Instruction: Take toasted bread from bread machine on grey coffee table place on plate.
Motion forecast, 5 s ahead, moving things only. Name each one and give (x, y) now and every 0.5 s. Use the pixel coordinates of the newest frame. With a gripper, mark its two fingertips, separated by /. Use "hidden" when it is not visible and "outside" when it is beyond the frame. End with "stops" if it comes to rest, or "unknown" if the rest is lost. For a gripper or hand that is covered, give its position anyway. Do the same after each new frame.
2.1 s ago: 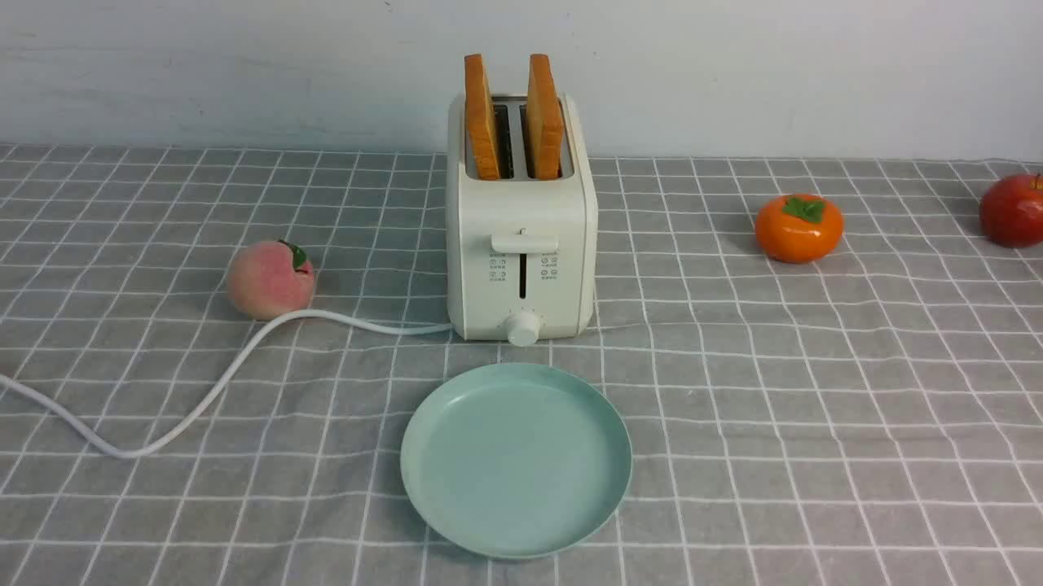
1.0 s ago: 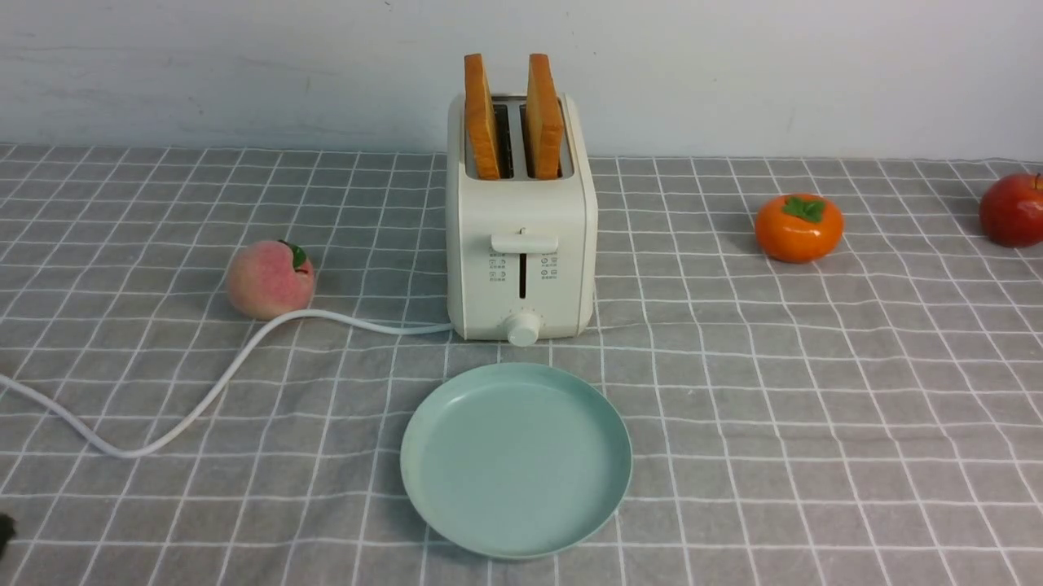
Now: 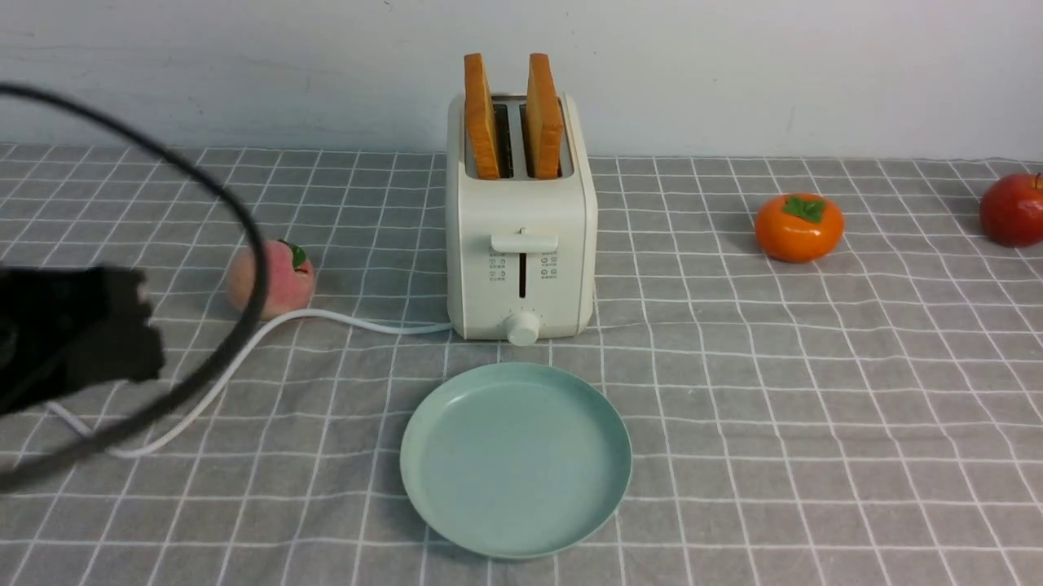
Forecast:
toast slice: (482, 124) (482, 124) (482, 124) (486, 79) (497, 147) (519, 378) (521, 432) (502, 451) (507, 457) stops
toast slice: (544, 122) (544, 122) (544, 122) (548, 122) (554, 122) (554, 122) (554, 122) (554, 122) (554, 122) (555, 121) (580, 128)
robot's left gripper: (134, 366)/(134, 366) (330, 69)/(330, 69) (449, 85)/(504, 72) (473, 103)/(483, 101) outside (519, 378)/(527, 376) (489, 402)/(521, 397) (371, 362)/(406, 367) (223, 420)/(223, 420) (154, 517)/(154, 517) (134, 537)/(134, 537)
robot's right gripper: outside outside outside outside outside outside outside outside (802, 217)/(834, 219) (546, 108)/(615, 112) (574, 88)/(585, 88)

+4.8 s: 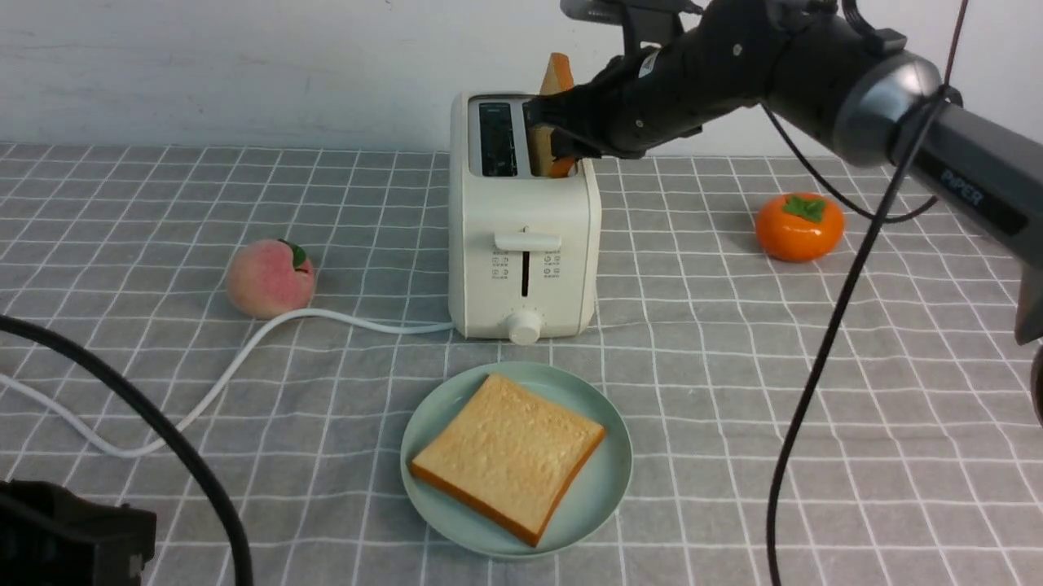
toast slice: (556, 120) (616, 140) (616, 217) (575, 331) (535, 446) stops
robot's left gripper: (136, 537)/(136, 537) (128, 530)/(128, 530) (127, 523)/(127, 523) (110, 534)/(110, 534) (109, 528)/(109, 528) (136, 449)/(136, 449) (141, 476)/(141, 476) (120, 519)/(120, 519) outside stops
robot's right gripper: (558, 142)/(575, 143) outside (569, 366)/(578, 368) (533, 408)/(569, 421) (803, 390)/(853, 384) outside outside outside outside outside outside

